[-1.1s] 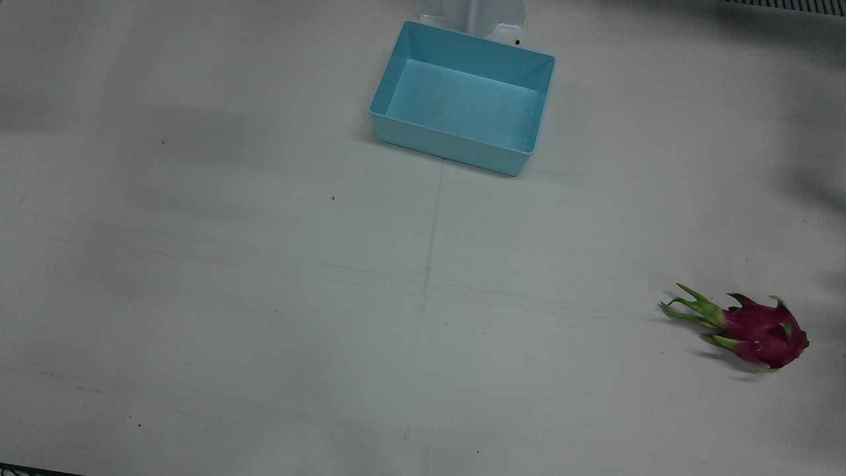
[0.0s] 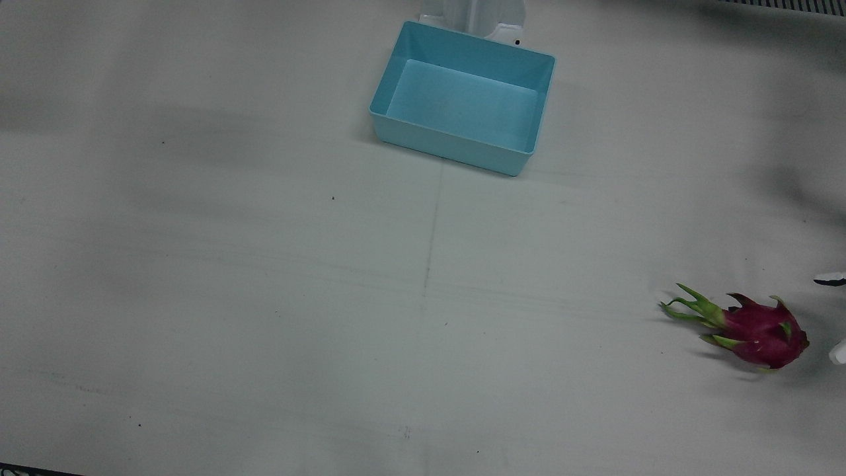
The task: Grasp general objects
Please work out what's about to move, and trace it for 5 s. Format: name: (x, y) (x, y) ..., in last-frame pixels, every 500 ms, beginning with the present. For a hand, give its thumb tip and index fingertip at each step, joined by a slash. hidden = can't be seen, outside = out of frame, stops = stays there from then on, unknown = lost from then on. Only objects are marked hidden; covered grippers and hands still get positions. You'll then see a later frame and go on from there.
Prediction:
pink dragon fruit: (751, 331) (746, 331) (739, 330) (732, 325) (727, 321) (723, 317) (715, 304) (703, 278) (691, 235) (679, 193) (662, 147)
white five-fingered robot hand: (816, 279)/(831, 358) (792, 298)/(799, 380) (775, 307)/(769, 390) (769, 304)/(751, 382) (764, 303)/(745, 371) (760, 302)/(738, 361) (748, 285)/(729, 345) (732, 251)/(716, 318) (718, 208)/(697, 277) (705, 164)/(678, 236) (690, 123)/(655, 189)

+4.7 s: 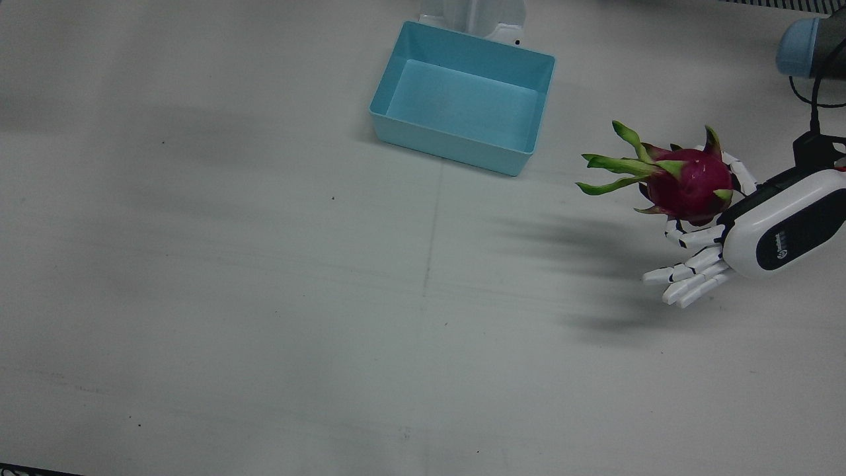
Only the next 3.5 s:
pink dragon fruit: (675, 180) (656, 132) (636, 83) (575, 58) (517, 38) (485, 42) (470, 58) (471, 85)
white five-fingered robot hand: (701, 151)/(671, 223) (685, 110)/(648, 173) (669, 70)/(625, 122) (606, 47)/(562, 94) (547, 27)/(505, 72) (519, 24)/(476, 75) (525, 35)/(470, 108) (560, 59)/(485, 166)

